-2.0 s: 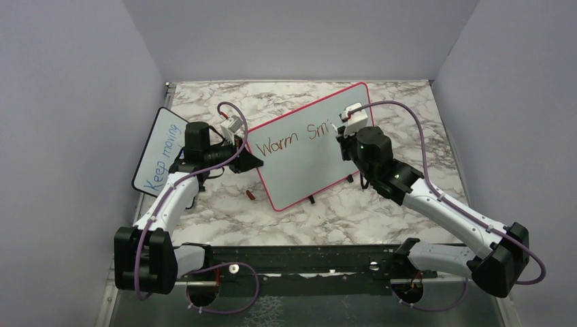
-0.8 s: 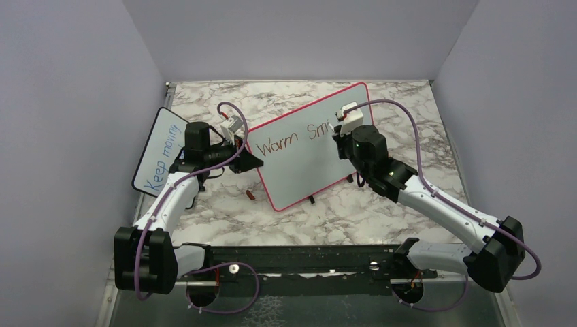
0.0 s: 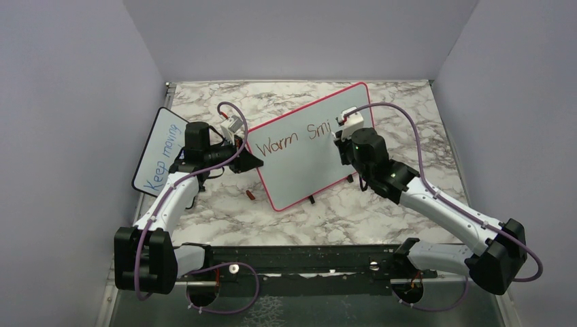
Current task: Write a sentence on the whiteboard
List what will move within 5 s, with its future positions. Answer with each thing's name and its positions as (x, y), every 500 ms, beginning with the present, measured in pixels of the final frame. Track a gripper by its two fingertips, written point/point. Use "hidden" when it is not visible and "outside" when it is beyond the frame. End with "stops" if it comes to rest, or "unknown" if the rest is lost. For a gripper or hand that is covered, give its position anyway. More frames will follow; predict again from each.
white marker pen: (340, 143) (342, 140) (341, 134) (337, 127) (337, 128) (340, 134) (342, 140) (347, 137) stops
robot's right gripper: (339, 142)/(342, 141) (342, 140)/(344, 139) (340, 129)/(343, 128) (338, 122)/(340, 121) (337, 124)/(340, 123) (340, 136)/(342, 135) (342, 140)/(345, 139) (346, 134)/(349, 133) stops

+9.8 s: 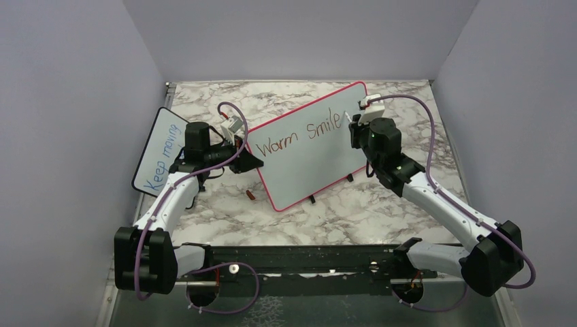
white marker pen: (353, 126) (352, 126) (353, 129) (353, 131) (354, 134) (354, 137) (357, 136) (351, 142) (328, 157) (316, 172) (307, 182)
robot's right gripper: (352, 124)/(354, 124) (349, 124)/(352, 124) (347, 125)/(350, 125) (349, 129)/(352, 129) (353, 132)/(356, 132) (350, 136)/(353, 135) (354, 134)/(356, 134) (346, 141)/(348, 140) (325, 157)/(327, 155) (313, 172)/(316, 170) (305, 180)/(308, 178)

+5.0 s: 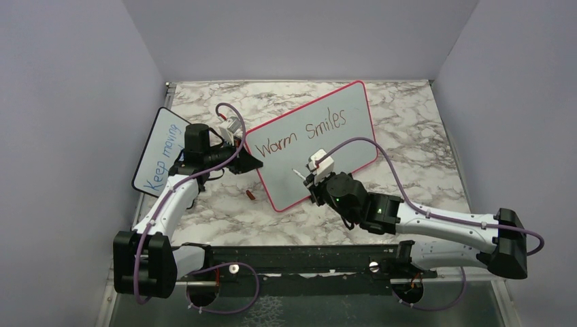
white marker pen: (307, 182) (303, 185) (293, 180) (285, 184) (280, 186) stops
robot's right gripper: (305, 180)/(308, 178) (300, 183)/(302, 181) (290, 178)/(292, 176) (283, 181)/(286, 179) (282, 181)/(284, 179) (284, 188)/(286, 186) (286, 196)/(288, 194) (287, 194)/(289, 192) (285, 189)/(287, 187) stops

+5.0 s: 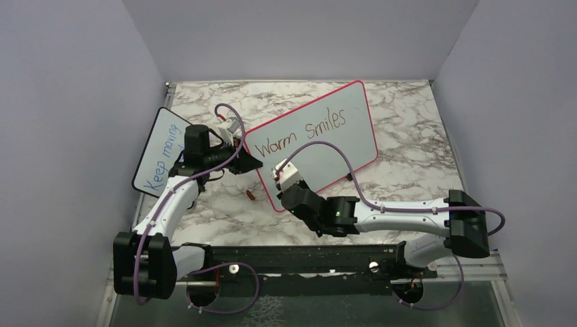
white marker pen: (281, 191) (283, 191) (284, 193) (290, 191) (291, 191) (290, 190) (291, 189) (293, 187) (291, 186) stops

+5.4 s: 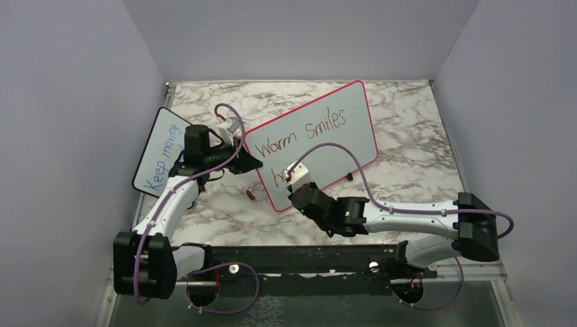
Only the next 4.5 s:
white marker pen: (291, 191) (297, 190) (303, 183) (302, 182) (300, 182) (299, 183) (300, 186) (301, 187) (302, 186) (302, 182)
robot's right gripper: (297, 190)/(299, 189) (302, 188)/(304, 186) (305, 179)/(307, 178) (303, 179)/(305, 178) (301, 179)/(304, 177) (300, 180)/(302, 179) (301, 186)/(303, 184) (303, 188)/(305, 186) (305, 185)/(308, 183) (304, 179)/(306, 177)

